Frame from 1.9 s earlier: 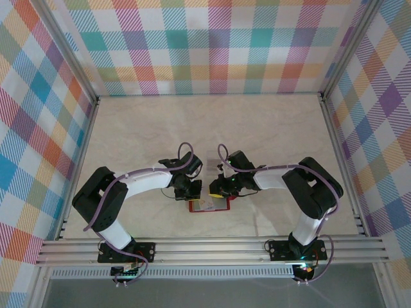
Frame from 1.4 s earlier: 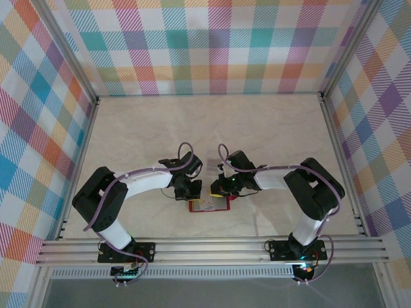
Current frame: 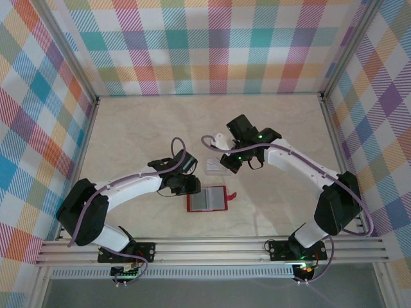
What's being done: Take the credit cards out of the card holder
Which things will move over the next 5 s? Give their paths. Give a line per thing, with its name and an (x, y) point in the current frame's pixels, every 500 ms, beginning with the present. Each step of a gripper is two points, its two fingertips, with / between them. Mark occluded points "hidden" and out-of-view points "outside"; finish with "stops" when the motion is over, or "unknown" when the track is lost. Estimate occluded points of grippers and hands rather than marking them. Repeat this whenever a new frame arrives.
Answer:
white patterned card: (227, 164) (223, 160) (220, 160) (219, 163) (218, 165) (217, 163) (217, 163) (217, 163) (217, 163) (217, 163) hidden
robot's left gripper: (190, 191)/(197, 190) (182, 192)/(191, 191) (166, 192)/(177, 190) (158, 194)/(170, 191) (157, 194)/(169, 191) (161, 195)/(173, 192) (177, 194)/(183, 192) (185, 193)/(187, 192) (188, 195)/(189, 195) (188, 197)/(189, 197) (187, 200)/(188, 200)
robot's right gripper: (223, 163)/(223, 162) (220, 157)/(220, 157) (216, 156)/(216, 156) (217, 161)/(217, 161) (216, 162)/(216, 159) (215, 155)/(215, 150) (215, 155)/(217, 151) (215, 169)/(217, 169) (209, 180)/(212, 180) (205, 188)/(208, 189) (196, 192)/(198, 192)

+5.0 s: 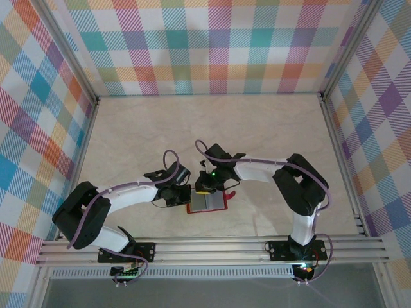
robot's right gripper: (196, 192)/(198, 192) (193, 196)/(195, 197) (199, 195)/(202, 195) (204, 191)/(213, 191) (204, 191)/(206, 191) (193, 198)/(193, 198) (192, 198)/(198, 199) (197, 199)/(206, 199) (208, 200)/(218, 199) (222, 197)/(232, 194) (212, 195)/(216, 195)

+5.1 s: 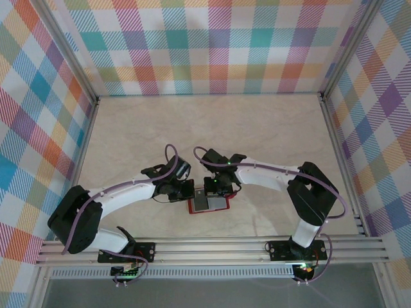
robot's right gripper: (210, 196)/(210, 196) (206, 197)/(206, 197) (207, 198)/(207, 198) (210, 197)/(211, 197) (206, 196)/(210, 196) (200, 195)/(205, 196) (200, 195)/(205, 196) (199, 197)/(205, 198) (200, 197)/(205, 197) (199, 197)/(204, 198) (203, 195)/(208, 196)

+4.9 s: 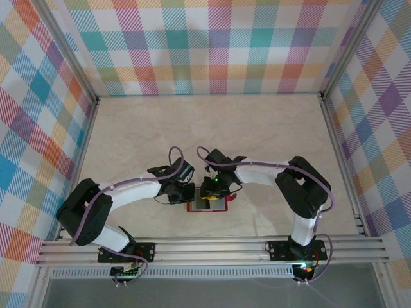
black card: (202, 199) (203, 199) (203, 199) (204, 198) (205, 197) (206, 196) (210, 193) (218, 185) (223, 177) (232, 175) (236, 175)
robot's left gripper: (191, 199)/(192, 199) (195, 197)/(195, 197) (195, 200)/(195, 200) (195, 201)/(195, 201) (195, 201)/(195, 201) (195, 200)/(195, 200) (195, 200)/(195, 200) (196, 192)/(196, 192) (195, 190)/(195, 190) (192, 185)/(192, 185) (188, 187)/(188, 187)
robot's right gripper: (203, 196)/(208, 197) (204, 194)/(209, 195) (204, 196)/(210, 197) (204, 197)/(210, 197) (205, 196)/(209, 197) (204, 195)/(205, 195) (214, 192)/(215, 192) (221, 182)/(221, 182) (226, 175)/(226, 175) (233, 174)/(234, 173) (238, 174)/(238, 174)

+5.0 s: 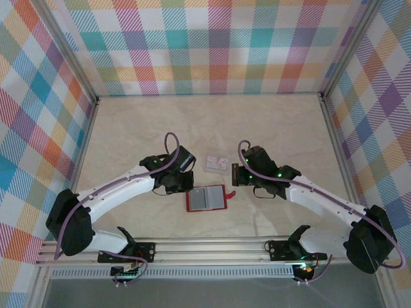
black card: (236, 175) (240, 174) (236, 168) (228, 164) (224, 160) (220, 156) (218, 149) (219, 154) (218, 158) stops
robot's left gripper: (188, 187)/(188, 187) (187, 185)/(188, 185) (187, 184)/(188, 184) (189, 181)/(190, 181) (182, 186)/(184, 186) (179, 187)/(180, 187) stops
robot's right gripper: (238, 174)/(238, 174) (242, 174)/(243, 174) (237, 168)/(238, 168) (229, 163)/(230, 163) (223, 159)/(223, 158) (221, 153)/(221, 153) (218, 146)/(219, 146) (219, 153)/(219, 152) (217, 152)/(218, 147) (217, 150)/(218, 143) (219, 157)/(220, 149)

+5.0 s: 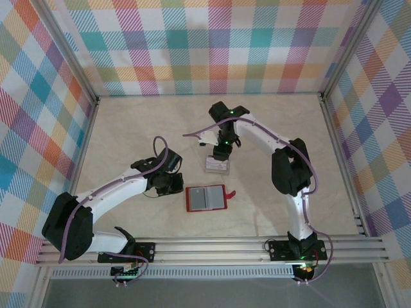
robot's left gripper: (178, 189)/(179, 188) (178, 190)/(180, 189) (179, 189)/(180, 188) (179, 189)/(180, 188) (179, 189)/(180, 188) (179, 189)/(181, 188) (180, 189)/(182, 188) (185, 192)/(185, 192) (186, 200)/(187, 200) stops
robot's right gripper: (219, 158)/(220, 149) (219, 156)/(220, 147) (219, 150)/(220, 142) (219, 147)/(220, 139) (219, 144)/(220, 135) (219, 146)/(220, 138) (218, 145)/(220, 136) (214, 158)/(219, 155) (206, 182)/(210, 183) (195, 195)/(198, 196) (192, 200)/(196, 201)

